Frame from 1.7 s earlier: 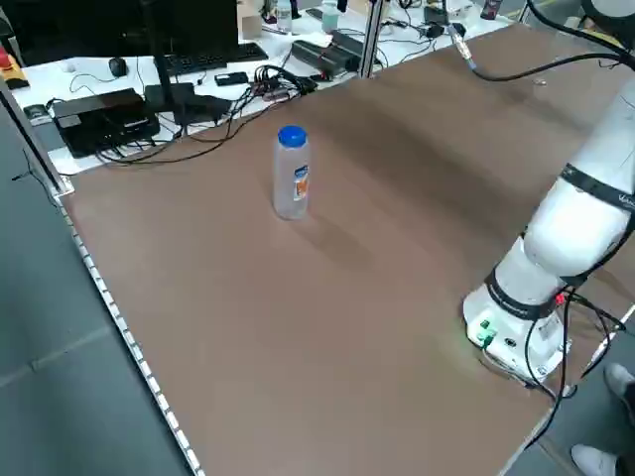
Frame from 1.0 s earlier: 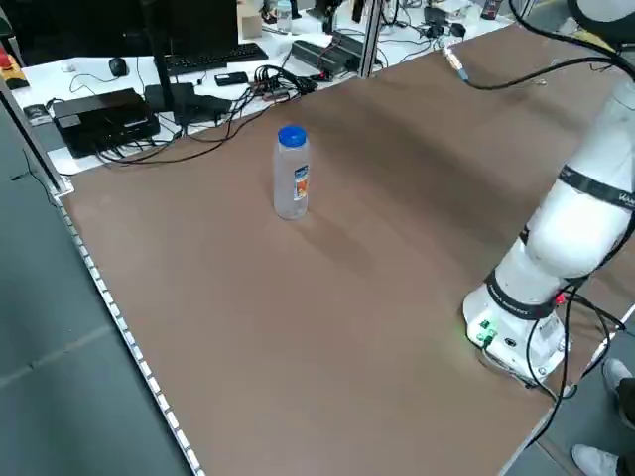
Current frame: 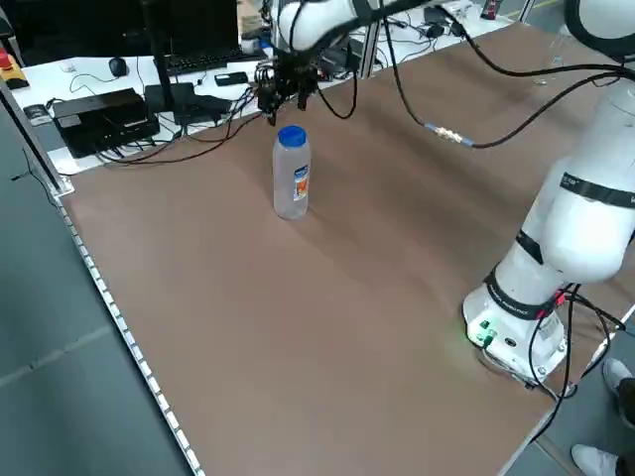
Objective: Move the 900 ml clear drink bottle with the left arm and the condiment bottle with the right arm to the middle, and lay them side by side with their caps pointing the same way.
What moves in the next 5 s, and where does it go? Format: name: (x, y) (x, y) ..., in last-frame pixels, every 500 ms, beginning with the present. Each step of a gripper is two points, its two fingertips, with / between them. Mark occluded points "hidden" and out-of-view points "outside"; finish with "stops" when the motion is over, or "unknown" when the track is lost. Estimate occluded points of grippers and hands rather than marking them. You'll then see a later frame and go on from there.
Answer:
clear drink bottle with blue cap: (292, 174) (292, 174) (292, 174) (292, 174) (292, 174) (316, 158) (356, 132) (396, 106) (408, 102) (414, 103) (417, 103)
slim clear condiment bottle with cream cap: (555, 53) (555, 53) (555, 53) (555, 53) (555, 53) (555, 53) (555, 53) (555, 53) (543, 52) (529, 51) (515, 56)
left gripper: (272, 125)/(303, 110) (271, 134)/(302, 119) (272, 141)/(301, 126) (275, 141)/(302, 127) (279, 141)/(302, 128) (308, 126)/(326, 114) (353, 102)/(365, 90) (398, 78)/(404, 66) (414, 74)/(411, 63) (423, 76)/(409, 66) (428, 75)/(409, 66)
right gripper: (571, 24)/(589, 27) (571, 24)/(589, 27) (571, 24)/(588, 27) (571, 24)/(587, 27) (571, 24)/(585, 27) (571, 24)/(584, 27) (570, 23)/(583, 26) (569, 23)/(582, 26) (556, 22)/(569, 25) (540, 20)/(554, 23) (524, 25)/(538, 28)

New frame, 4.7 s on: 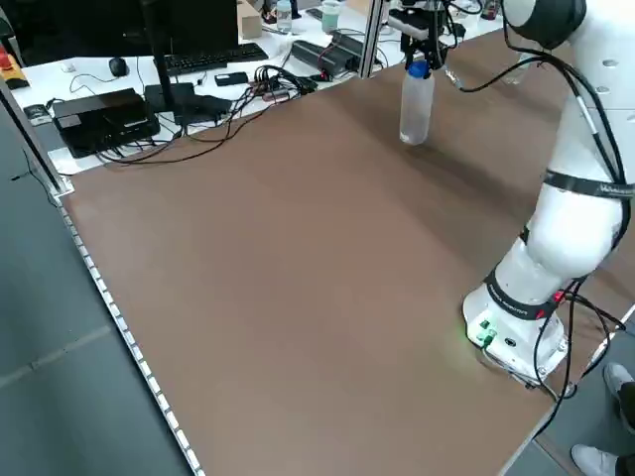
slim clear condiment bottle with cream cap: (524, 51) (510, 59) (495, 68) (481, 77) (479, 86) (479, 88) stops
left gripper: (427, 76)/(409, 66) (429, 74)/(410, 65) (431, 72)/(411, 64) (434, 69)/(412, 62) (433, 72)/(412, 66) (437, 70)/(408, 64) (432, 68)/(405, 59) (425, 63)/(401, 59) (417, 57)/(395, 61) (410, 52)/(390, 63) (429, 58)/(406, 67)
right gripper: (534, 20)/(548, 23) (518, 28)/(532, 31) (503, 36)/(516, 39) (487, 45)/(500, 47) (486, 53)/(499, 56) (485, 55)/(498, 58) (483, 59)/(496, 62) (482, 59)/(500, 61) (481, 58)/(504, 60) (480, 58)/(509, 59) (486, 43)/(513, 44)

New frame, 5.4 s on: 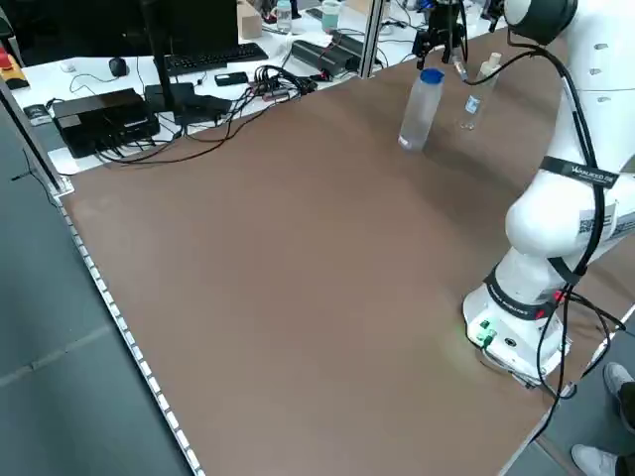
clear drink bottle with blue cap: (421, 110) (421, 110) (421, 110) (418, 108) (415, 106) (410, 103) (405, 100) stops
left gripper: (444, 62)/(420, 69) (443, 67)/(418, 74) (443, 72)/(418, 78) (438, 71)/(418, 78) (433, 67)/(418, 77) (426, 68)/(414, 70) (420, 73)/(409, 60) (421, 72)/(405, 60) (423, 71)/(402, 60) (421, 66)/(397, 56) (405, 46)/(385, 39)
right gripper: (491, 32)/(516, 32) (500, 25)/(524, 26) (506, 41)/(529, 41) (503, 43)/(526, 47) (497, 40)/(522, 48) (491, 41)/(517, 51) (484, 45)/(512, 56) (485, 51)/(509, 59) (485, 57)/(506, 62) (485, 62)/(504, 65) (486, 62)/(501, 65)

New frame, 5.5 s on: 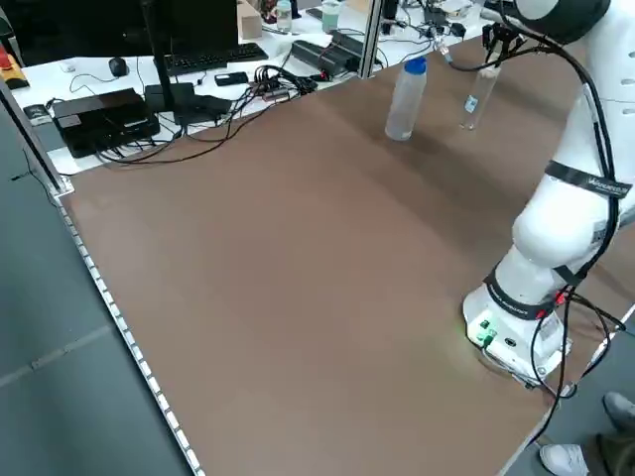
slim clear condiment bottle with cream cap: (480, 91) (476, 86) (469, 83) (461, 83) (457, 83) stops
left gripper: (390, 27)/(374, 22) (378, 18)/(358, 25) (362, 13)/(342, 20) (344, 11)/(326, 8) (338, 11)/(320, 3) (341, 14)/(321, 4) (343, 16)/(322, 5) (343, 17)/(322, 5) stops
right gripper: (486, 62)/(499, 65) (488, 57)/(496, 51) (483, 55)/(489, 46) (474, 55)/(480, 46) (469, 55)/(476, 46) (468, 56)/(475, 46) (467, 57)/(474, 46) (473, 43)/(480, 33) (485, 18)/(492, 10) outside outside

